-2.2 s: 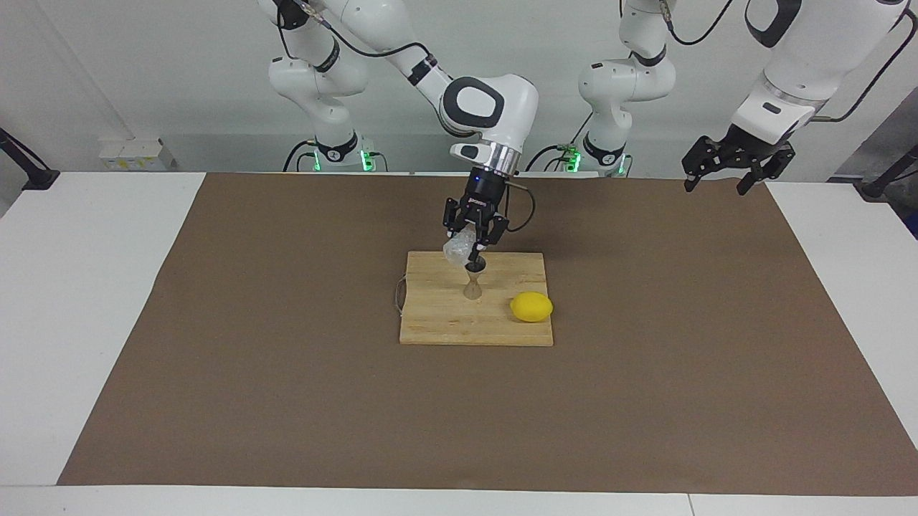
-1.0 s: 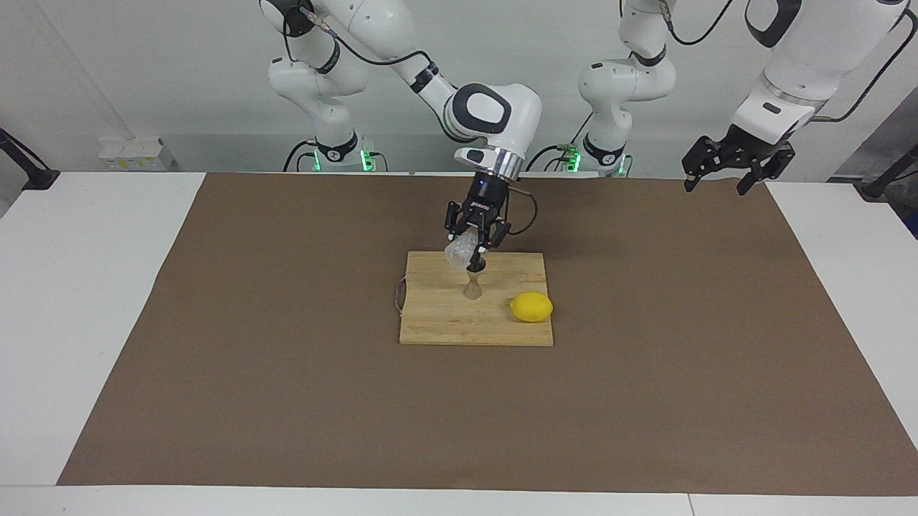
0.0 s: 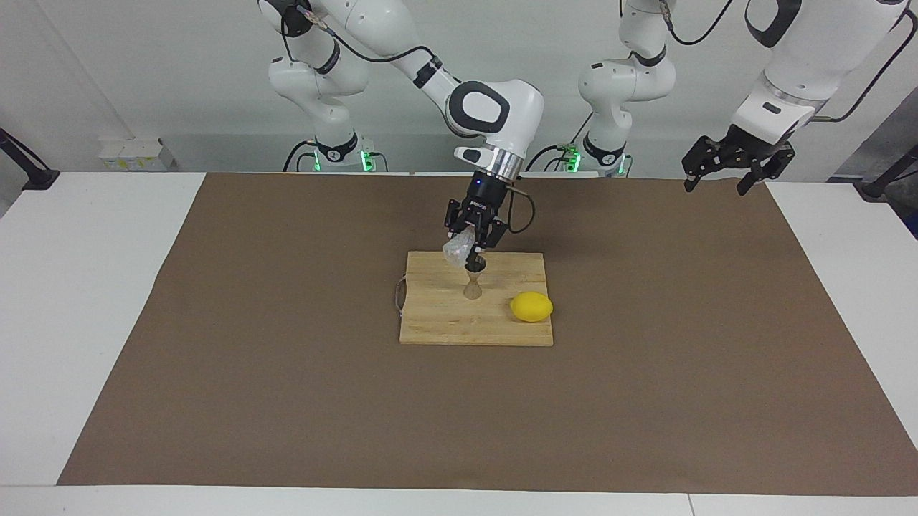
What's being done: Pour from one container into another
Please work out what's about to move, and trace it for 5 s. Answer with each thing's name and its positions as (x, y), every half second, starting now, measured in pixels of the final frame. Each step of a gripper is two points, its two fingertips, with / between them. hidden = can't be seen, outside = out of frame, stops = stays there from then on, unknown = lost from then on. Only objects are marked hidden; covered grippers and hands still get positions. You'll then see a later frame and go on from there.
small translucent plastic cup: (460, 248) (460, 244) (456, 237) (439, 235) (415, 234) (384, 236) (341, 245) (307, 255) (294, 268) (289, 281) (288, 286)
robot's right gripper: (451, 253)/(469, 262) (454, 247)/(468, 258) (455, 238)/(465, 252) (444, 233)/(448, 249) (418, 230)/(420, 249) (390, 232)/(391, 251) (349, 240)/(347, 259) (315, 248)/(312, 268) (299, 262)/(296, 280) (302, 276)/(299, 295) (300, 278)/(295, 299)

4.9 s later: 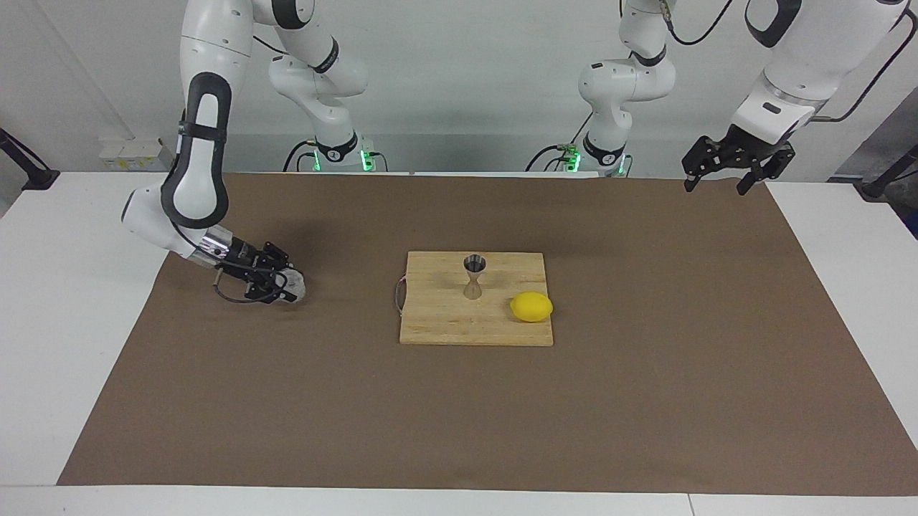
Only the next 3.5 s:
robot's right gripper: (301, 278)/(296, 299) (297, 274)/(288, 304) (289, 268)/(281, 298) (287, 245)/(290, 272) (293, 228)/(312, 250) (263, 216)/(298, 228) (233, 182)/(279, 193) (231, 183)/(278, 193)

